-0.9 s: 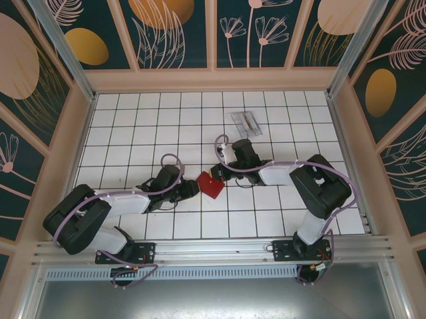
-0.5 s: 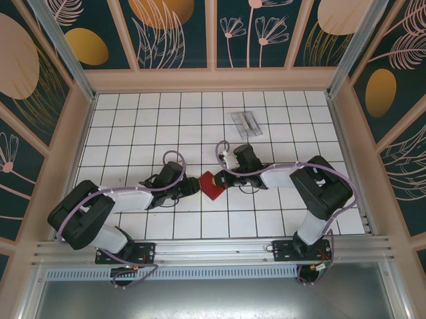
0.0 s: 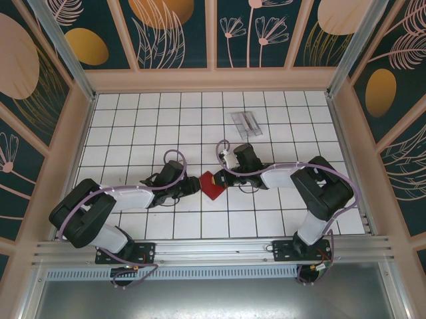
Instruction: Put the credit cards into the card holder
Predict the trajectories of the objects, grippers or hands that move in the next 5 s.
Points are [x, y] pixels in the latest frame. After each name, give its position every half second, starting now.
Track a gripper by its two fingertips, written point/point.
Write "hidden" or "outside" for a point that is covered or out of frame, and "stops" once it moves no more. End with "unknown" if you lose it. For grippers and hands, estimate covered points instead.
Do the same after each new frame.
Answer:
robot's left gripper: [192, 187]/[199, 185] [192, 187]/[199, 184] [192, 186]/[199, 184] [192, 186]/[199, 184] [192, 186]/[199, 184] [192, 186]/[199, 184] [192, 186]/[199, 184] [191, 185]/[198, 182] [163, 169]/[183, 162] [128, 146]/[153, 138] [124, 155]/[149, 156]
robot's right gripper: [213, 180]/[213, 179] [212, 182]/[212, 182] [212, 182]/[212, 182] [212, 180]/[212, 180] [212, 181]/[212, 180] [210, 181]/[210, 181] [210, 184]/[210, 184] [207, 181]/[207, 181] [206, 177]/[214, 172] [245, 126]/[268, 122] [289, 141]/[312, 145]

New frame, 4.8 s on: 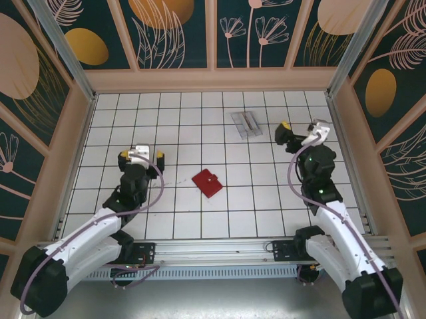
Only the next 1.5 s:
robot's left gripper: [130, 150]/[156, 152] [118, 157]/[143, 157] [115, 149]/[140, 146] [113, 145]/[137, 142]
robot's right gripper: [284, 122]/[308, 126] [296, 155]/[319, 162] [291, 151]/[313, 155] [289, 142]/[311, 146]

